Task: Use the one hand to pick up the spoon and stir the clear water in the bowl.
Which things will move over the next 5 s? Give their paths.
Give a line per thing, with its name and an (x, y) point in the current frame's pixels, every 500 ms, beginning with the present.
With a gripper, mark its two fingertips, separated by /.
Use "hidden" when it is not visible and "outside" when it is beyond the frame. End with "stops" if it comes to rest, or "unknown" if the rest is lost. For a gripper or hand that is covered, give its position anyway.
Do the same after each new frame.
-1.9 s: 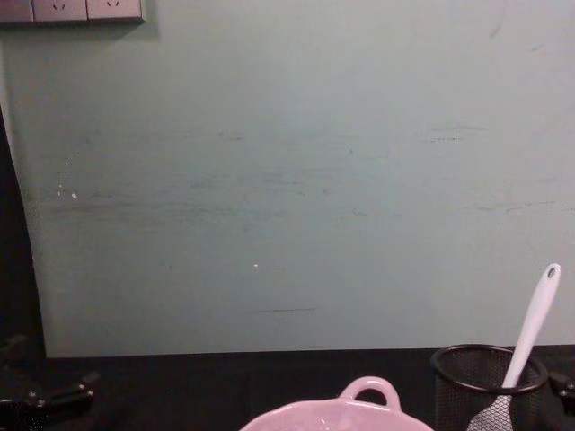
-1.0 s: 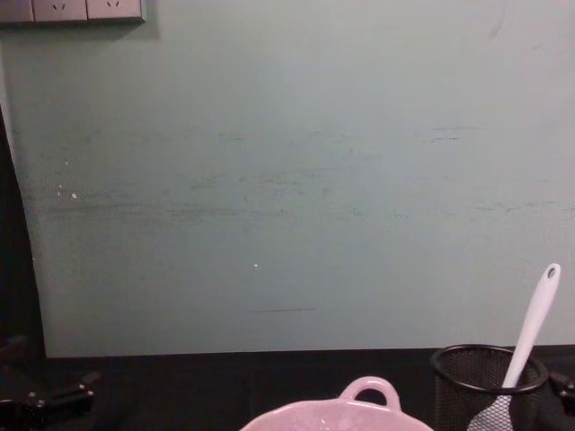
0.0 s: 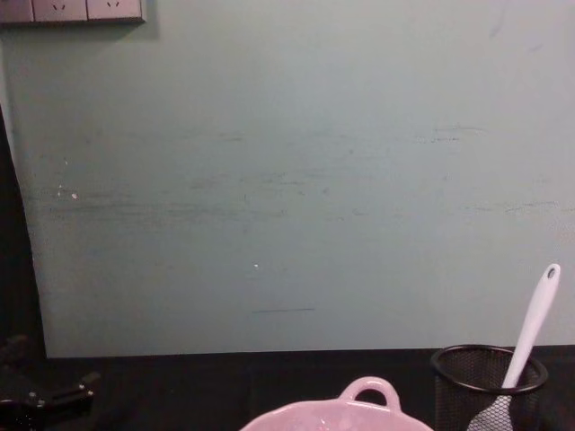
white silicone spatula: (516, 370) (516, 370) (516, 370) (515, 370) (514, 370) (510, 314) (507, 258) (504, 214) (504, 214) (478, 235) (413, 289)
robot's right gripper: outside (548, 314)/outside (513, 280)/(571, 302) (516, 268)/(552, 291) (529, 277)/(539, 284) (525, 230)/(533, 232) (496, 140)/(505, 140) (491, 112)/(499, 112) (490, 112)/(498, 112) (472, 114)/(481, 114) (362, 138)/(370, 138)

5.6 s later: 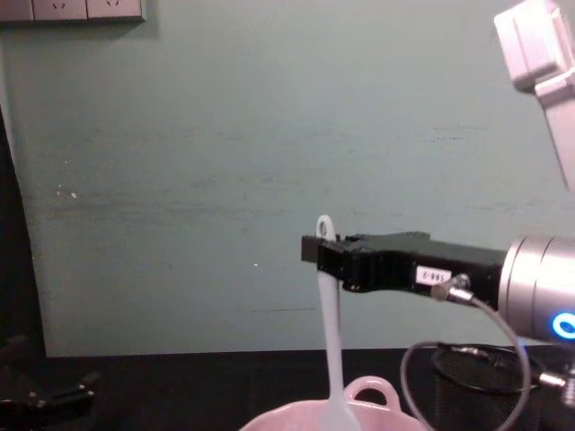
white silicone spatula: (334, 354) (344, 358) (353, 363) (362, 367) (341, 365) (319, 362) (339, 358) (340, 361) (295, 365) (301, 357) (354, 349)
robot's right gripper: (308, 246)/(317, 244) (276, 256)/(285, 255) (327, 246)/(336, 246) (346, 258)/(354, 256) (273, 266)/(282, 265) (269, 260)/(278, 260) (344, 244)/(352, 244) (329, 257)/(338, 256) (262, 252)/(271, 251) (281, 250)/(290, 249) (345, 243)/(353, 242)

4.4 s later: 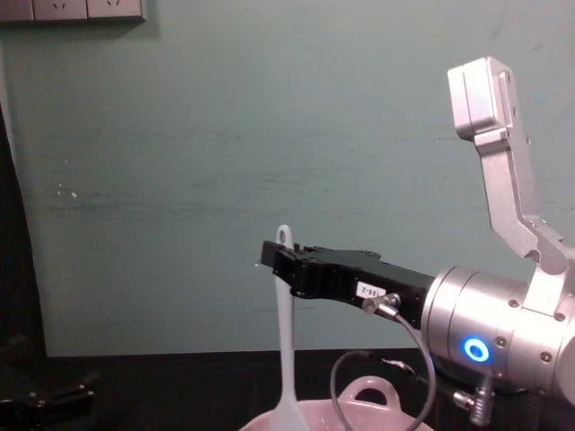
white silicone spatula: (287, 360) (356, 346) (346, 365) (317, 364) (309, 358) (372, 348) (319, 367) (344, 358) (368, 349) (383, 351) (300, 367)
robot's right gripper: (271, 250)/(280, 249) (340, 242)/(348, 242) (324, 255)/(333, 254) (262, 259)/(271, 258) (293, 252)/(302, 251) (355, 244)/(363, 242) (299, 255)/(308, 253) (256, 252)/(266, 250) (327, 245)/(335, 244) (364, 245)/(372, 243) (258, 265)/(268, 263)

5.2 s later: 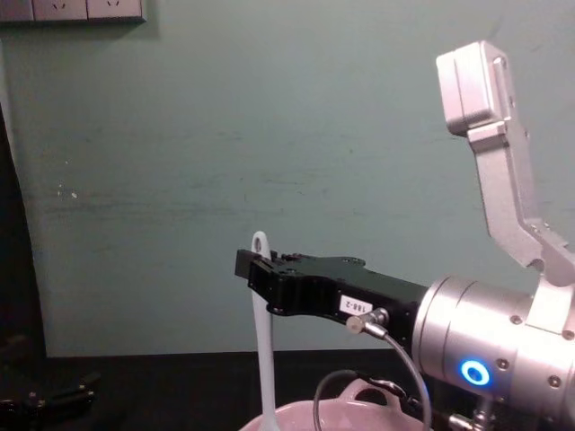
white silicone spatula: (267, 374) (330, 356) (366, 357) (312, 373) (294, 369) (330, 354) (358, 354) (299, 350) (367, 279) (435, 208) (467, 211)
robot's right gripper: (244, 260)/(254, 258) (315, 249)/(324, 248) (360, 245)/(369, 244) (288, 267)/(298, 266) (253, 257)/(263, 256) (322, 245)/(331, 244) (353, 252)/(362, 251) (256, 245)/(267, 244) (298, 190)/(308, 188) (408, 78)/(418, 76) (463, 114)/(473, 112)

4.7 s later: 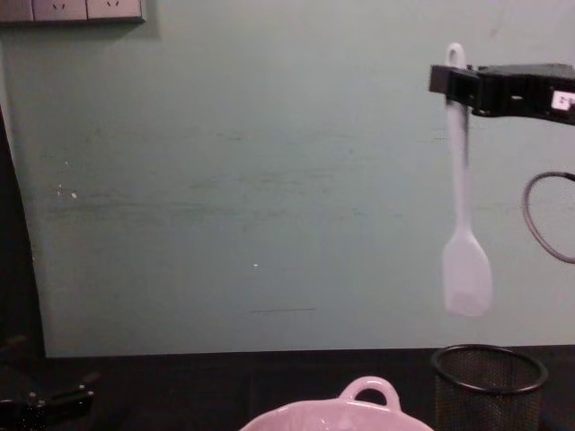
white silicone spatula: (462, 180) (470, 231) (479, 283) (483, 322) (480, 338) (483, 349) (498, 359) (513, 369) stops
robot's right gripper: (439, 79)/(449, 78) (476, 144)/(485, 143) (478, 197)/(486, 197) (477, 220)/(485, 222) (477, 239)/(485, 241) (476, 254)/(484, 256) (495, 265)/(516, 270) (525, 295)/outside outside outside outside

